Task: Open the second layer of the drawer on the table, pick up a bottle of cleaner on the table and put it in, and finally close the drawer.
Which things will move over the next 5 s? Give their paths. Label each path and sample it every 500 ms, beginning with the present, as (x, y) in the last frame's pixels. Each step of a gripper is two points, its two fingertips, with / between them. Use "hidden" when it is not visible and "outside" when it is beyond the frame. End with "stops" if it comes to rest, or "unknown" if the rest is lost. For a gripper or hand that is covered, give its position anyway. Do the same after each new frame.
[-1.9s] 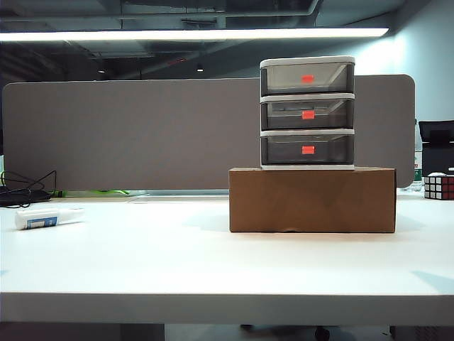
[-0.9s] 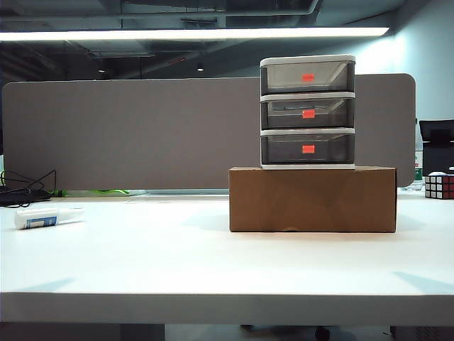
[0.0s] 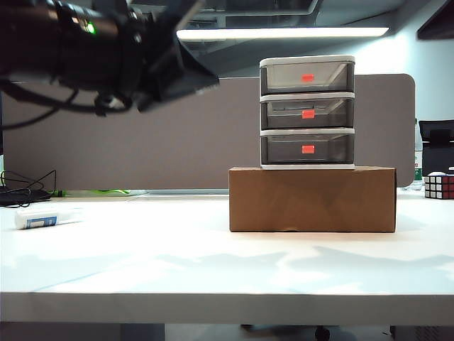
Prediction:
robot's left gripper: (216, 79)/(218, 77) (264, 73)/(267, 72) (306, 100)/(310, 99) (301, 102)/(321, 98) (301, 108)/(326, 102) (292, 109)/(316, 104) (301, 111)/(324, 106) (303, 117)/(326, 113) (300, 113)/(323, 109) (305, 112)/(314, 111) (308, 112)/(312, 111)
robot's right gripper: (421, 33)/(421, 33) (384, 56)/(384, 56) (374, 56)/(374, 56) (373, 56)/(373, 56) (373, 56)/(373, 56) (373, 56)/(373, 56) (373, 56)/(373, 56) (373, 56)/(373, 56) (373, 56)/(373, 56) (373, 56)/(373, 56) (362, 63)/(362, 63)

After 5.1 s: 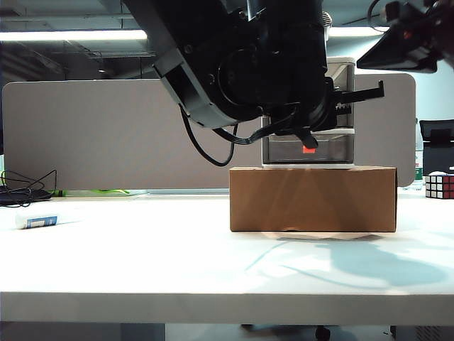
translucent drawer with orange handle: (309, 114) (311, 114) (318, 113) (324, 111) (328, 110) stops
robot's left gripper: (308, 112)/(312, 111) (309, 112)/(312, 111) (323, 110)/(327, 109) (327, 111)/(331, 110) (343, 110)/(347, 110) (328, 123)/(356, 121) (257, 92)/(286, 86) (143, 69)/(149, 68) (44, 82)/(51, 81) (18, 158)/(47, 169) (30, 188)/(52, 200)
robot's right gripper: (360, 66)/(360, 66) (344, 73)/(344, 73) (338, 71)/(338, 71) (337, 71)/(337, 71) (337, 71)/(337, 71) (337, 70)/(337, 70) (336, 70)/(336, 70) (324, 50)/(324, 50) (325, 50)/(325, 50) (312, 60)/(312, 60) (310, 77)/(310, 77)

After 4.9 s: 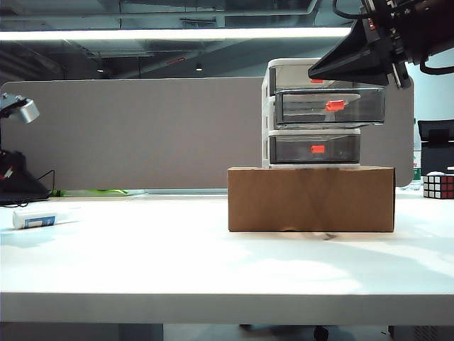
white cleaner bottle with blue label: (49, 218) (49, 218) (49, 218) (51, 218) (55, 193) (115, 116) (242, 31) (321, 31) (326, 56) (325, 101) (329, 111)
robot's left gripper: (29, 185)/(51, 198) (44, 207)/(63, 215) (35, 223)/(50, 229) (42, 227)/(52, 231) (47, 221)/(52, 223) (103, 128)/(106, 129) (239, 42)/(243, 41) (310, 42)/(317, 40) (318, 64)/(329, 61) (314, 82)/(335, 74) (309, 73)/(329, 65)
robot's right gripper: (310, 76)/(310, 76) (308, 80)/(308, 80) (309, 80)/(309, 80) (309, 80)/(309, 80) (309, 81)/(309, 81) (322, 14)/(322, 14) outside outside stops

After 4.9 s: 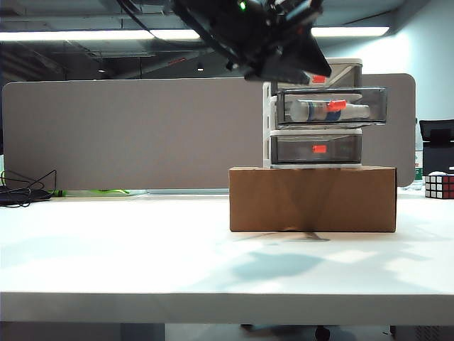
white cleaner bottle with blue label: (329, 111) (329, 111) (329, 111) (329, 111) (325, 113) (318, 116) (314, 119) stops
translucent drawer with orange handle: (330, 109) (330, 109) (330, 109) (330, 109) (326, 110) (320, 112) (315, 115) stops
robot's left gripper: (311, 79)/(331, 71) outside (307, 82)/(309, 82) (328, 108)/(329, 108) (325, 114)/(326, 114) (307, 107)/(309, 108) (295, 105)/(297, 105) (285, 52)/(287, 51) (147, 5)/(149, 5) (69, 71)/(72, 71) (23, 77)/(25, 76)
robot's right gripper: outside outside (361, 63)/(361, 63) (342, 15)/(342, 15) (316, 53)/(316, 53) (317, 60)/(317, 60) (318, 61)/(318, 61) outside outside outside outside

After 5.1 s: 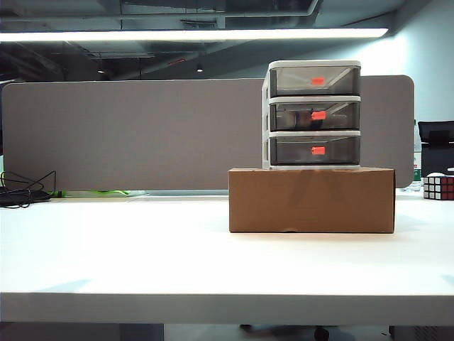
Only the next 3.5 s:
robot's left gripper: (16, 73)/(19, 73) (2, 88)/(5, 87) outside outside outside outside outside unknown

